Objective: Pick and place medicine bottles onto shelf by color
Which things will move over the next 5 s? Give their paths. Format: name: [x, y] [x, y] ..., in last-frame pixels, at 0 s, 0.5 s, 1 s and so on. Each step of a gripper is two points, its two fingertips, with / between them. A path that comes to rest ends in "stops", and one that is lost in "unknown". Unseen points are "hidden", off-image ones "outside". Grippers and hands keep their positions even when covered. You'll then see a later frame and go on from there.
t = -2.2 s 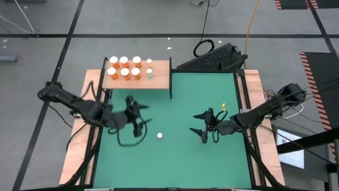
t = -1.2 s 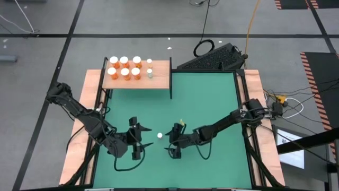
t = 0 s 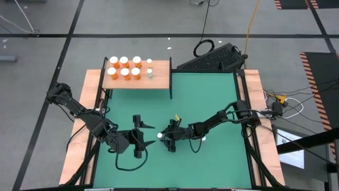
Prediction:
small pink bottle with white cap: [159, 136] [159, 136] [159, 136] [159, 136] [160, 137] [160, 137] [161, 137] [162, 136] [164, 134] [168, 133] [171, 134]
robot's left gripper: [156, 128]/[156, 140] [156, 129]/[156, 141] [156, 130]/[156, 142] [156, 130]/[156, 142] [156, 130]/[156, 142] [156, 130]/[156, 142] [156, 130]/[157, 143] [155, 131]/[155, 144] [155, 127]/[157, 139] [159, 125]/[160, 137] [165, 126]/[166, 137]
robot's right gripper: [160, 141]/[161, 134] [159, 141]/[160, 135] [158, 141]/[159, 136] [159, 142]/[159, 137] [163, 140]/[164, 135] [163, 139]/[164, 135] [163, 138]/[164, 135] [162, 138]/[163, 135] [164, 137]/[165, 134] [171, 135]/[171, 132] [174, 136]/[174, 133]

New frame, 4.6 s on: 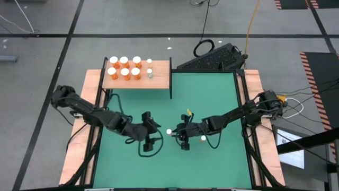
small pink bottle with white cap: [169, 133] [171, 134] [171, 135] [172, 136] [172, 138] [172, 138] [172, 138] [171, 136] [169, 127] [167, 97] [166, 67]
robot's left gripper: [161, 126]/[162, 138] [166, 128]/[167, 138] [173, 130]/[173, 139] [172, 131]/[171, 139] [172, 130]/[171, 141] [171, 131]/[171, 140] [170, 132]/[170, 138] [171, 132]/[171, 137] [171, 124]/[170, 128] [167, 85]/[168, 90] [164, 62]/[165, 67]
robot's right gripper: [172, 135]/[172, 132] [175, 137]/[175, 134] [175, 137]/[175, 134] [176, 138]/[176, 135] [176, 141]/[176, 138] [175, 141]/[175, 137] [174, 140]/[174, 137] [174, 139]/[174, 135] [189, 129]/[190, 118] [197, 117]/[199, 107] [198, 111]/[201, 101]

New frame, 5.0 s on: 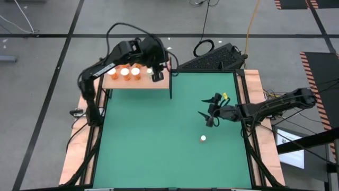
robot's left gripper: [164, 62]/[165, 67] [161, 57]/[162, 62] [158, 59]/[159, 63] [159, 62]/[160, 66] [159, 62]/[160, 66] [159, 60]/[160, 67] [159, 57]/[160, 65] [160, 69]/[161, 79] [168, 114]/[167, 123] [162, 136]/[163, 145] [165, 142]/[168, 150]
robot's right gripper: [198, 111]/[201, 101] [198, 107]/[202, 98] [198, 107]/[202, 98] [198, 108]/[202, 98] [198, 108]/[202, 98] [198, 108]/[202, 98] [198, 108]/[202, 98] [203, 118]/[205, 109] [208, 130]/[209, 119] [204, 138]/[203, 126] [203, 143]/[202, 132]

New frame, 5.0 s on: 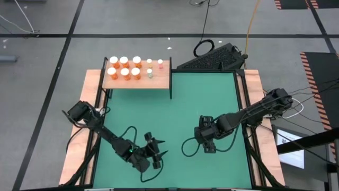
small orange bottle with white cap: hidden hidden hidden hidden hidden hidden hidden [194, 136] [184, 117] [172, 94] [167, 77]
robot's left gripper: [165, 142]/[168, 150] [164, 141]/[168, 150] [166, 140]/[169, 149] [166, 140]/[169, 149] [166, 141]/[169, 149] [166, 141]/[169, 150] [166, 141]/[169, 150] [163, 142]/[167, 151] [160, 141]/[164, 149] [152, 131]/[157, 139] [141, 118]/[146, 124]
robot's right gripper: [203, 143]/[202, 132] [204, 141]/[205, 131] [201, 142]/[203, 132] [201, 140]/[205, 131] [202, 141]/[206, 132] [202, 139]/[204, 133] [202, 139]/[203, 135] [196, 138]/[197, 134] [185, 123]/[186, 119] [174, 95]/[175, 91] [172, 77]/[173, 73]

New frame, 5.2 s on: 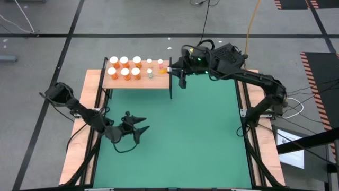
robot's right gripper: [168, 72]/[169, 68] [161, 72]/[161, 68] [164, 71]/[164, 67] [162, 73]/[162, 69] [163, 76]/[163, 72] [162, 77]/[162, 71] [160, 76]/[160, 69] [164, 88]/[164, 80] [163, 88]/[165, 79] [163, 86]/[166, 77] [163, 90]/[165, 82]

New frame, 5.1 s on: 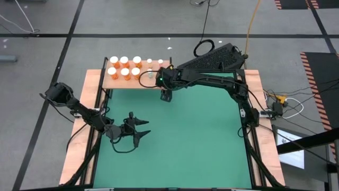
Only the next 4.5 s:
robot's right gripper: [163, 91]/[165, 83] [163, 90]/[164, 83] [168, 103]/[167, 97] [164, 115]/[162, 110] [166, 111]/[161, 105] [167, 106]/[161, 102] [166, 104]/[162, 102] [165, 105]/[162, 104] [162, 112]/[160, 109] [165, 114]/[165, 111]

